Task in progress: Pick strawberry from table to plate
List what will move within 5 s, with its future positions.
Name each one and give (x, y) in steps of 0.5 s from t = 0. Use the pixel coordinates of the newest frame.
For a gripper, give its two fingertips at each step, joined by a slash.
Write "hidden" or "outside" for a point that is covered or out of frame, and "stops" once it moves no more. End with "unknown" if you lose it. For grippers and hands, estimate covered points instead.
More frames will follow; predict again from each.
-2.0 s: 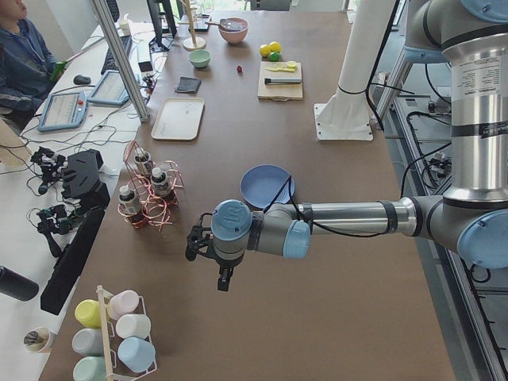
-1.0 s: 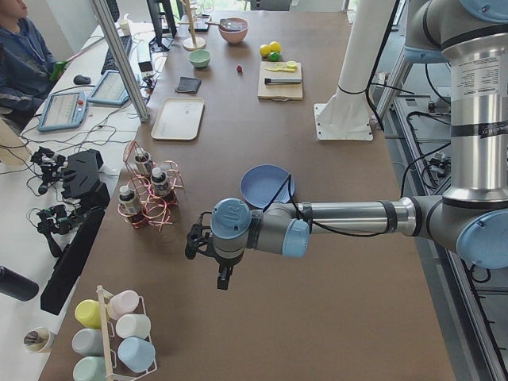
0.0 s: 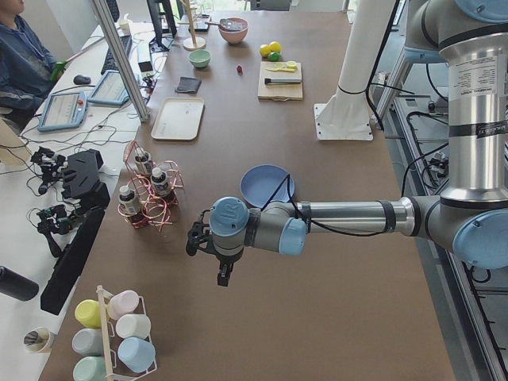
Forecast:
blue plate: (268, 186) (268, 186) (268, 186) (268, 186) (268, 186) (268, 186) (268, 185) (269, 183) (262, 166) (251, 140) (243, 122)
robot's left gripper: (225, 279)/(232, 251) (217, 265)/(228, 239) (222, 226)/(234, 202) (236, 222)/(245, 201) (252, 218)/(259, 199) (259, 216)/(265, 199) (260, 215)/(265, 202) (261, 210)/(263, 204) (254, 190)/(254, 189) (241, 155)/(241, 155) (237, 137)/(237, 136)

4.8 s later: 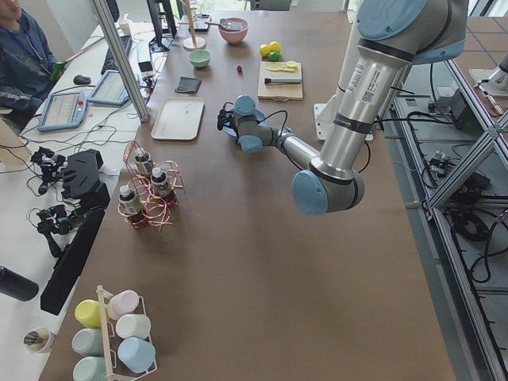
robot's left gripper: (239, 141)/(239, 140) (234, 133)/(234, 132) (232, 138)/(234, 128) (221, 155)/(227, 139) (199, 201)/(212, 184) (195, 261)/(206, 235) (198, 287)/(209, 259) (202, 292)/(215, 264) (203, 292)/(215, 264) (203, 292)/(216, 264) (215, 301)/(226, 272)
robot's right gripper: (258, 11)/(256, 6) (257, 11)/(255, 6) (254, 13)/(252, 7) (247, 31)/(247, 25) (240, 52)/(241, 45) (236, 64)/(238, 56) (236, 71)/(238, 63) (237, 76)/(239, 69) (238, 74)/(239, 70) (237, 73)/(238, 70) (233, 83)/(235, 81)

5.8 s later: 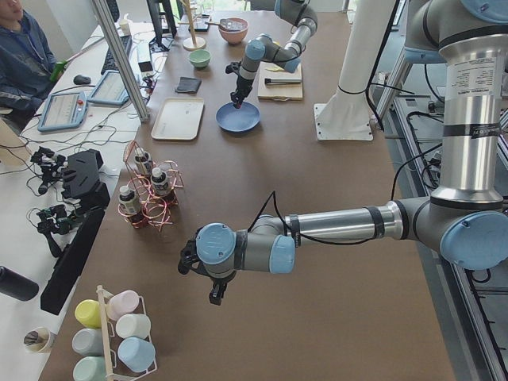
robot's right gripper: (235, 107)/(239, 105) (239, 115)/(243, 113) (240, 117)/(244, 115) (235, 115)/(245, 110) (230, 98)/(240, 92) (228, 71)/(234, 64) (237, 39)/(239, 30) (248, 17)/(247, 8) (260, 13)/(258, 5) (264, 15)/(263, 8) (264, 15)/(263, 8)

